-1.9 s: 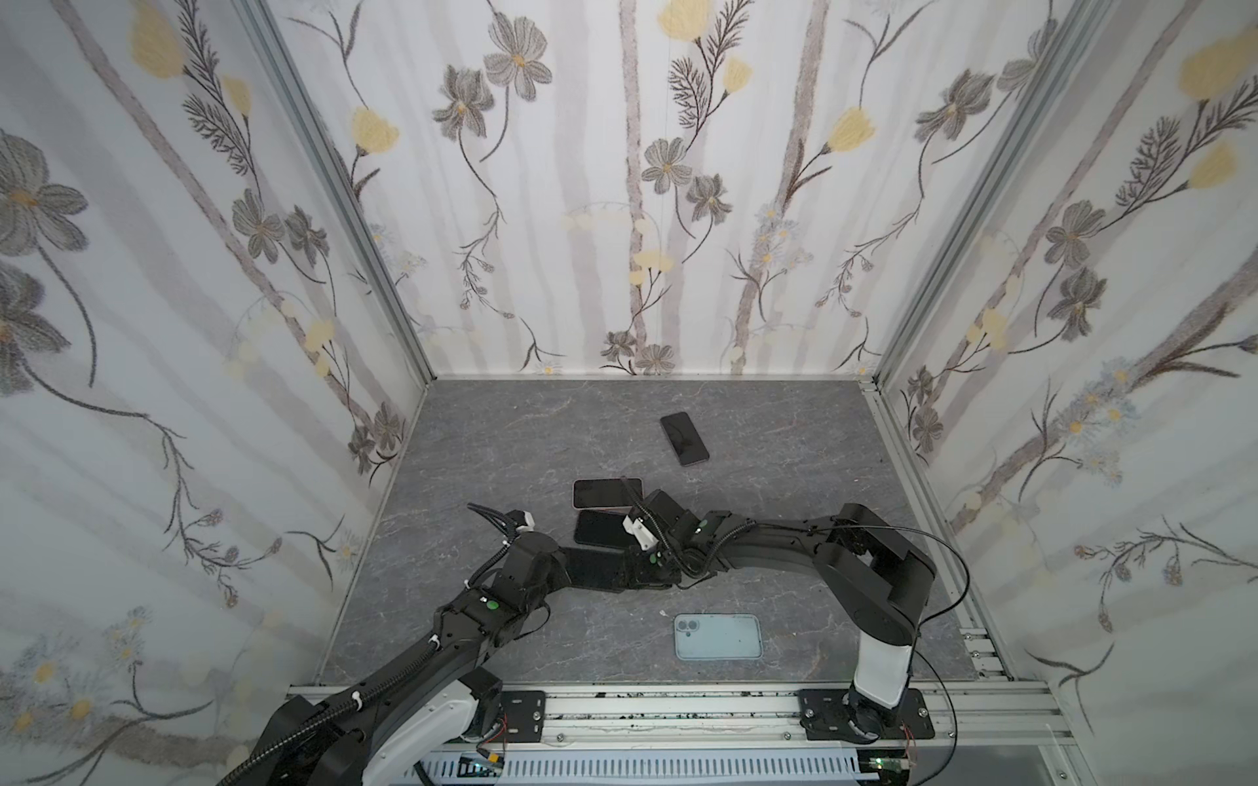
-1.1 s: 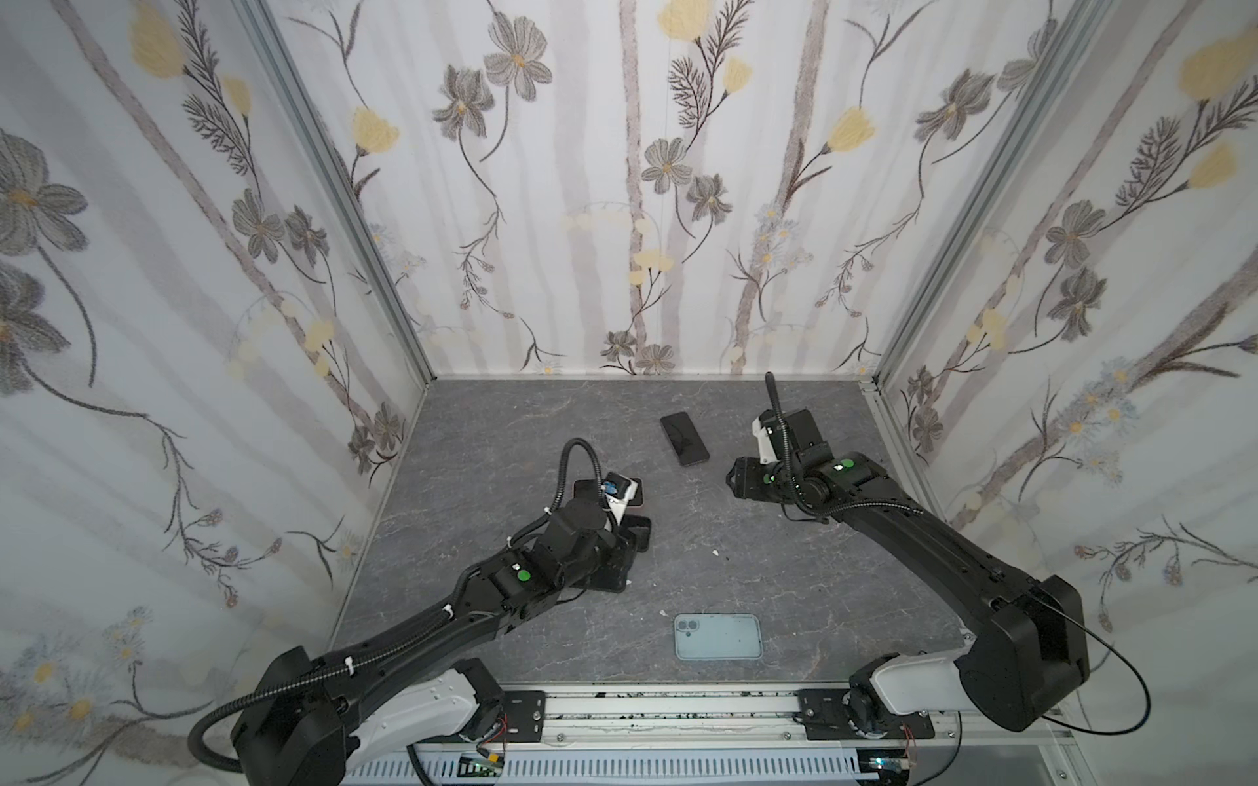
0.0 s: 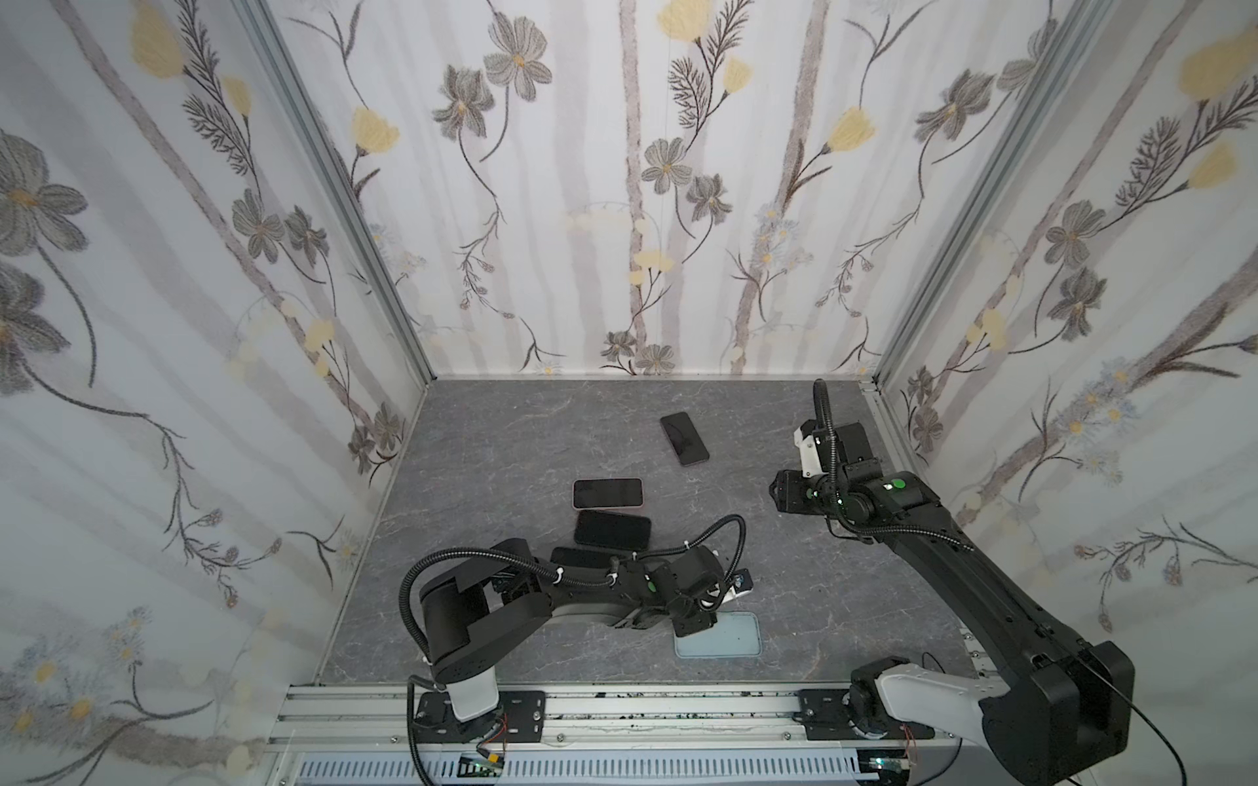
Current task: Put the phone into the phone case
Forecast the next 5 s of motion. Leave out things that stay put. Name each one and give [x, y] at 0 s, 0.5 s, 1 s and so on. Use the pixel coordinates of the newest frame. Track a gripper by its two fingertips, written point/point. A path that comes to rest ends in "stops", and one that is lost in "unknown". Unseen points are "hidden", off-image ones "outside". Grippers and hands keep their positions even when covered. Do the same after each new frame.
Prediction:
light blue phone case: [715, 635] [715, 629] [704, 593] [704, 593] [704, 593] [701, 580] [697, 562] [694, 548] stops
left gripper: [712, 609]/[698, 633] [712, 605]/[698, 627] [703, 559]/[691, 580] [700, 536]/[695, 561] [703, 563]/[692, 586] [701, 547]/[692, 571] [698, 522]/[692, 545] [680, 494]/[683, 513] [609, 467]/[638, 466] [578, 464]/[603, 462] [578, 465]/[603, 463]
right gripper: [778, 505]/[776, 481] [776, 503]/[774, 479] [770, 492]/[768, 470] [767, 485]/[765, 464] [767, 485]/[765, 464] [759, 470]/[758, 448] [750, 450]/[750, 428] [734, 428]/[734, 407] [694, 408]/[693, 389] [678, 425]/[676, 406] [679, 436]/[688, 422]

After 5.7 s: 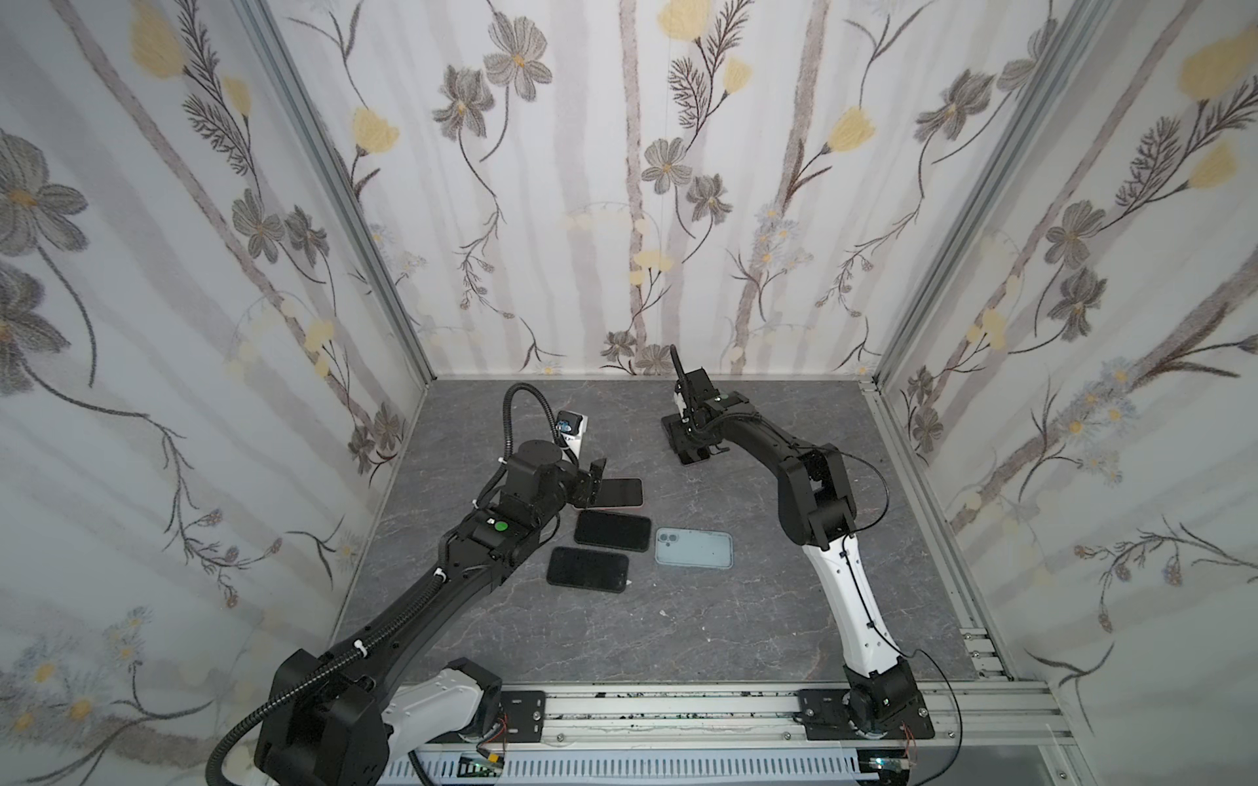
black smartphone: [684, 438] [694, 447] [704, 456] [682, 453] [662, 454] [645, 458] [623, 405] [627, 381] [634, 383] [665, 404] [711, 431]
left gripper: [578, 466]/[603, 464] [583, 457]/[607, 454] [588, 448]/[611, 444] [616, 435]/[627, 438] [627, 429]/[631, 438] [611, 436]/[615, 446] [586, 397]/[592, 403] [581, 376]/[587, 384] [584, 376]/[590, 384] [590, 387]/[596, 395] [598, 404]/[604, 410]
right gripper: [680, 452]/[704, 444] [687, 459]/[712, 449] [694, 466]/[719, 454] [677, 472]/[701, 460] [661, 478]/[684, 465] [647, 483]/[668, 468] [684, 403]/[721, 391] [683, 399]/[701, 391] [671, 397]/[685, 390] [695, 410]/[706, 404] [739, 436]/[745, 428]

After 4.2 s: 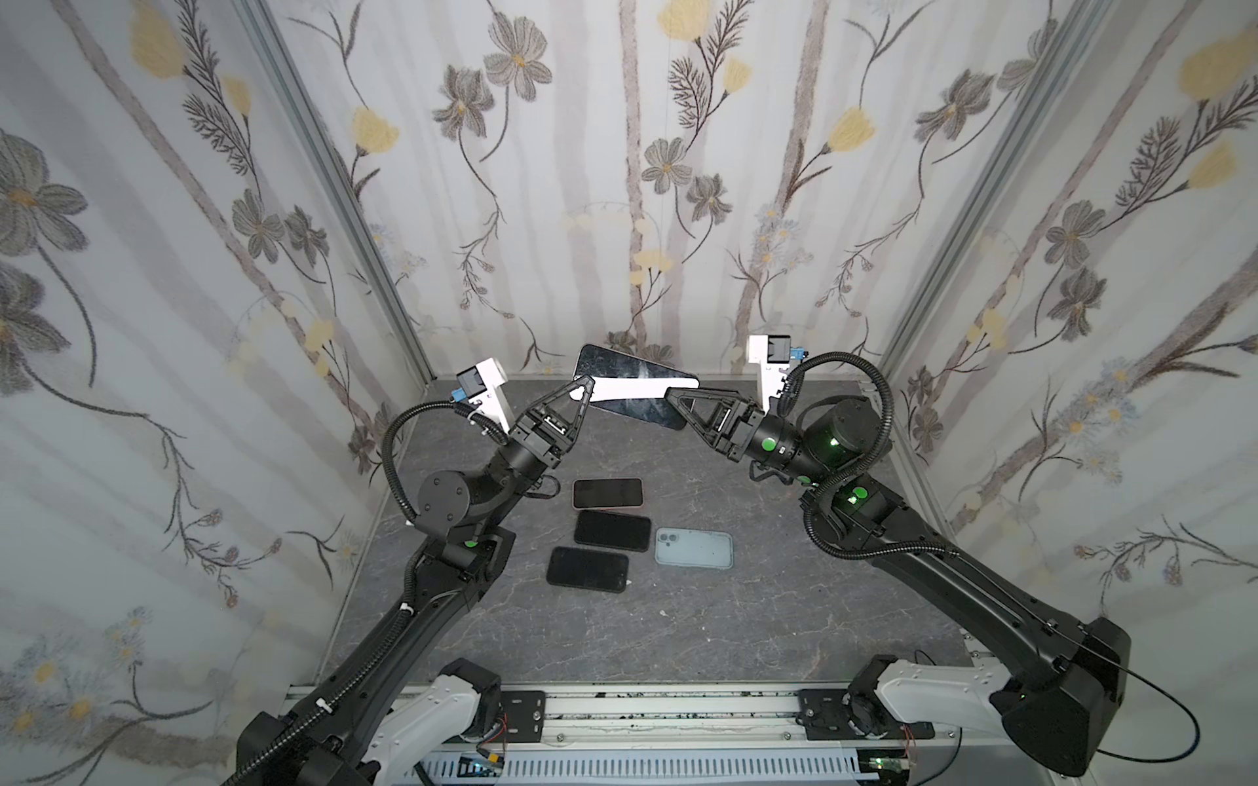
black smartphone: [637, 387] [683, 415] [729, 442] [717, 472] [705, 501] [696, 526] [696, 535] [696, 540] [699, 544] [701, 552] [705, 557]
left gripper: [586, 377]/[592, 385] [594, 394]/[599, 401] [601, 411]/[607, 417] [621, 446]/[627, 454] [641, 481]/[647, 492] [657, 510]/[663, 524] [658, 517]/[666, 531] [662, 522]/[668, 537] [667, 526]/[670, 543] [671, 536]/[670, 554] [672, 545]/[672, 562]
right gripper: [668, 395]/[682, 389] [713, 421]/[721, 414] [757, 446]/[761, 438] [747, 472]/[750, 463] [737, 498]/[740, 489] [729, 520]/[731, 510] [728, 527]/[730, 517] [730, 533]/[732, 523] [734, 542]/[736, 533] [726, 551]/[731, 542] [726, 557]/[732, 549]

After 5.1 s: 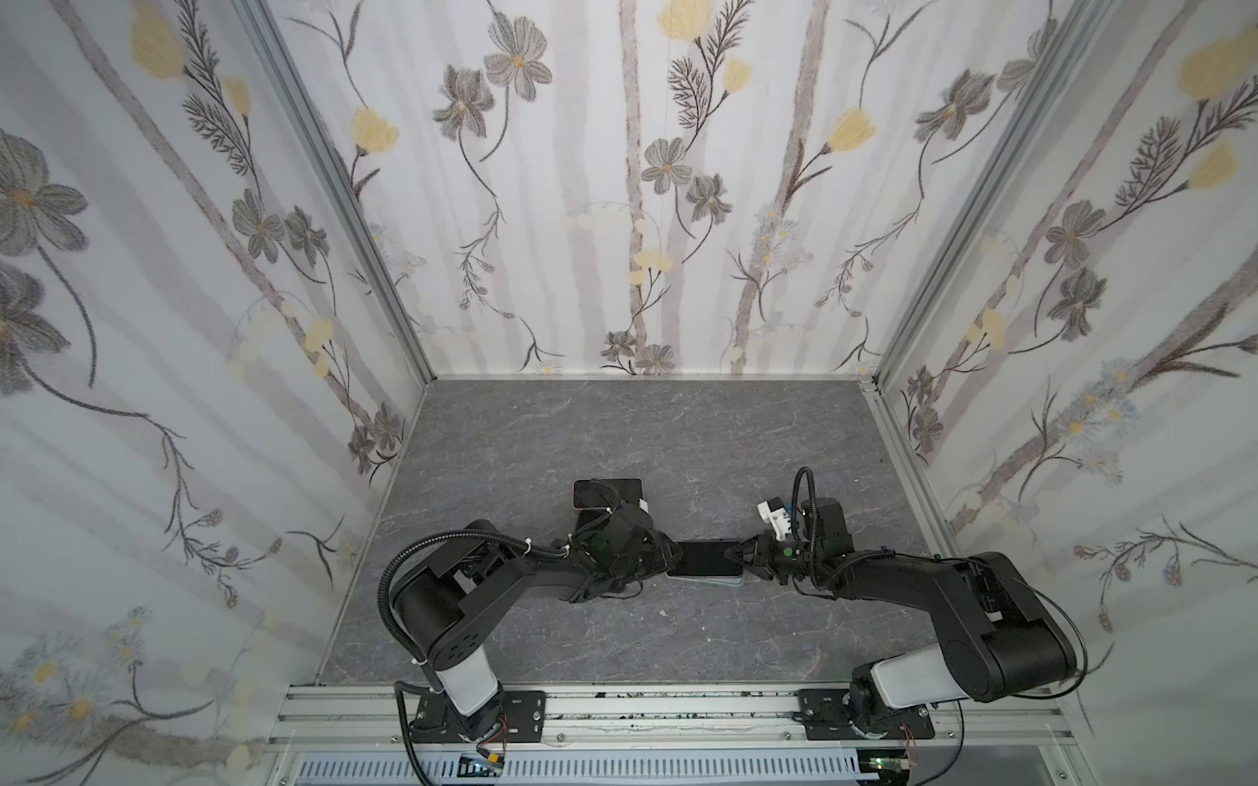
right gripper: [727, 558]/[733, 550] [739, 558]/[741, 548] [757, 546]/[759, 538] [757, 568]/[759, 559] [754, 569]/[756, 557] [749, 570]/[750, 553] [743, 563]/[743, 544] [740, 542]/[742, 526] [737, 540]/[739, 525] [735, 544]/[737, 529] [741, 550]/[739, 533]

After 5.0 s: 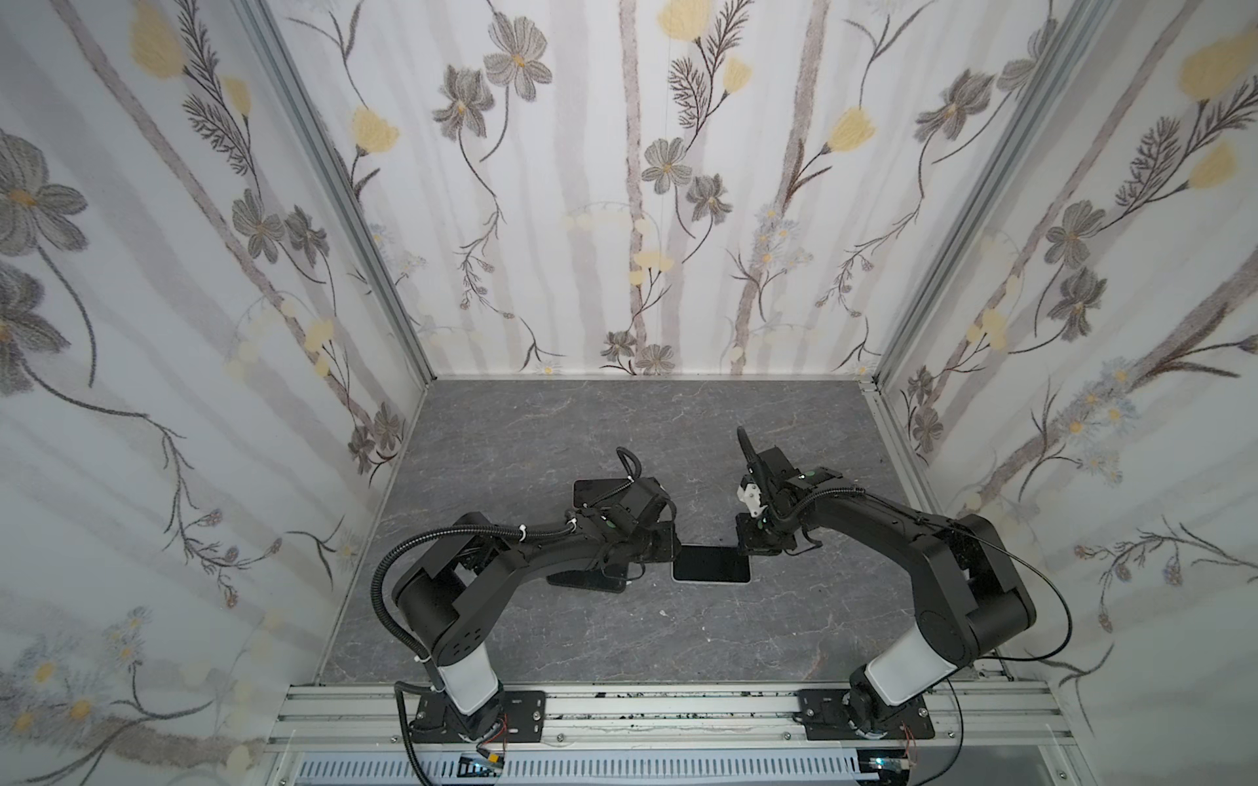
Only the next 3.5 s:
left gripper: [674, 542]/[672, 562] [674, 546]/[672, 565] [674, 548]/[672, 568] [650, 500]/[648, 544] [516, 480]/[536, 487] [469, 479]/[500, 477] [475, 478]/[512, 476] [476, 475]/[514, 473]
right gripper: [741, 550]/[739, 533] [743, 553]/[741, 536] [744, 556]/[742, 538] [733, 508]/[720, 483] [788, 505]/[780, 474] [807, 524]/[810, 491] [808, 515]/[815, 480] [808, 511]/[816, 476]

